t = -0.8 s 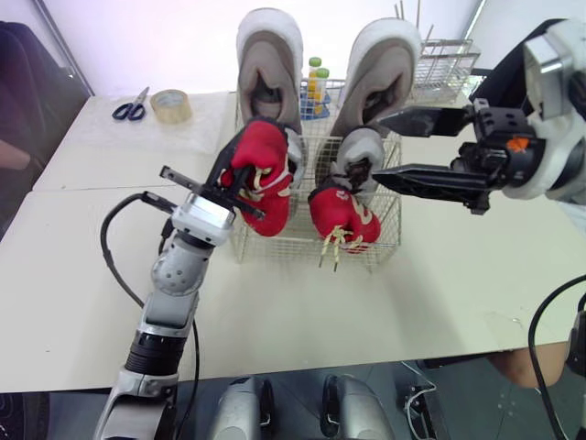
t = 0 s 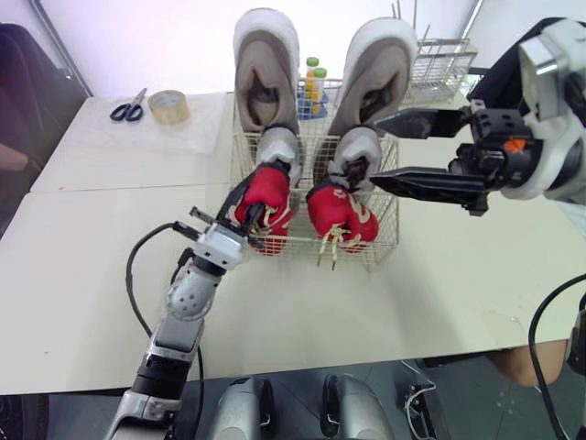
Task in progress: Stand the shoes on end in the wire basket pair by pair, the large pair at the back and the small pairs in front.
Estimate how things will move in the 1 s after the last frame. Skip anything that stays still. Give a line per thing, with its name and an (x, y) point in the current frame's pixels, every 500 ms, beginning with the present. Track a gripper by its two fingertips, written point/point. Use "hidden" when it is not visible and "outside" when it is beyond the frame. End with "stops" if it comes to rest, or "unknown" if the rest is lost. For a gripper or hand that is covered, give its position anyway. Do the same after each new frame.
small red shoe with yellow laces: (266, 206) (257, 207) (254, 207)
left gripper: (256, 170)/(265, 192) (214, 179)/(259, 217) (190, 194)/(235, 236)
right gripper: (374, 125)/(369, 179) (376, 139)/(370, 190) (387, 158)/(379, 203)

